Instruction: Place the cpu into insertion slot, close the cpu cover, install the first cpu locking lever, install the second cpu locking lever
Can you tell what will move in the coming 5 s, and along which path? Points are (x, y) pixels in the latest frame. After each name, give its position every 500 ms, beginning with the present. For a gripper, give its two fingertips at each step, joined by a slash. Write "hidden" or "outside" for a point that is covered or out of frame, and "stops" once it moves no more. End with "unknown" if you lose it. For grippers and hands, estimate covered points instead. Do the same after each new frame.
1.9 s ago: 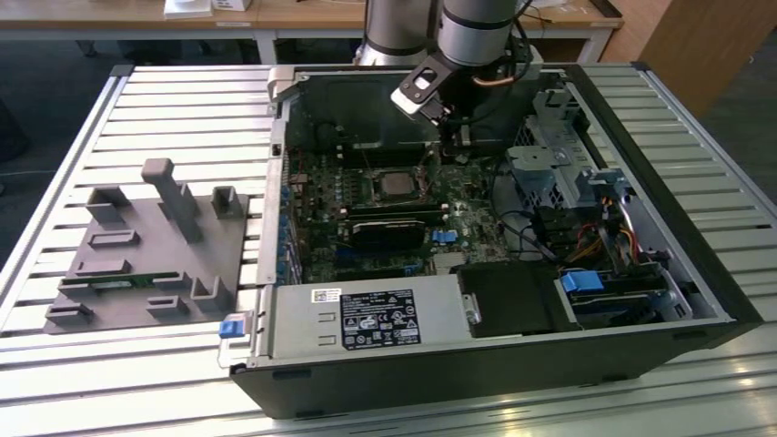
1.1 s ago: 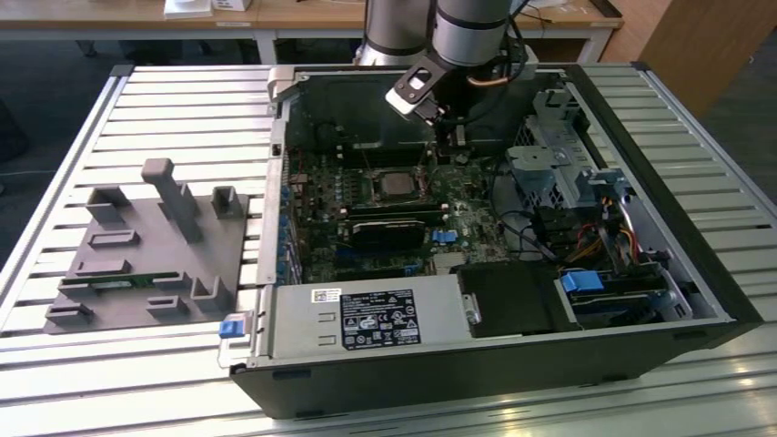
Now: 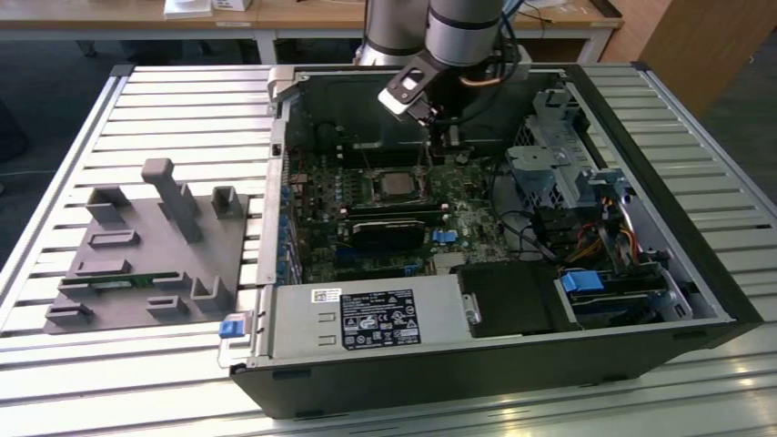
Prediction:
metal CPU socket cover: (424, 165) (414, 173) (404, 180) (398, 185) stops

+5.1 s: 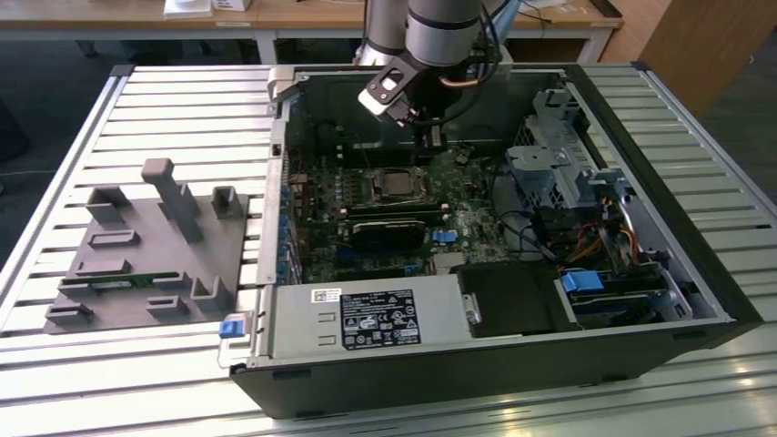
gripper: (419, 171)/(419, 170) (417, 171)/(416, 171) (413, 171)/(413, 171) (412, 173)/(412, 173) (409, 176)/(409, 175) (408, 176)/(408, 176) (407, 176)/(407, 176) (399, 178)/(399, 178) (394, 181)/(394, 180) stops

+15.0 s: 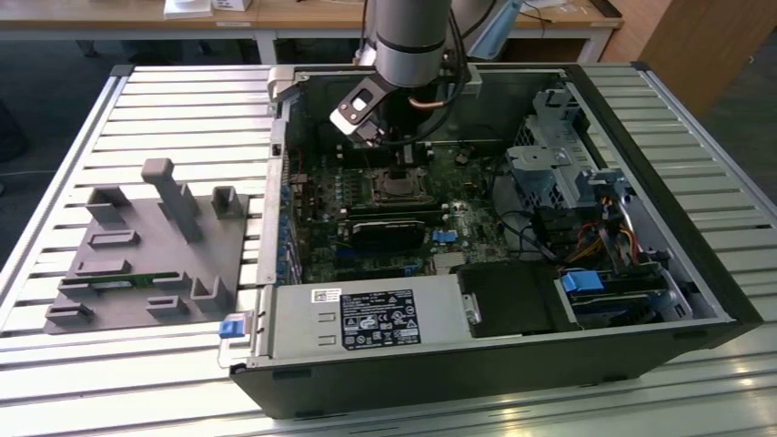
gripper: (396, 184)/(396, 184) (397, 181)/(397, 181) (397, 177)/(397, 177) (397, 174)/(397, 174) (398, 168)/(398, 168) stops

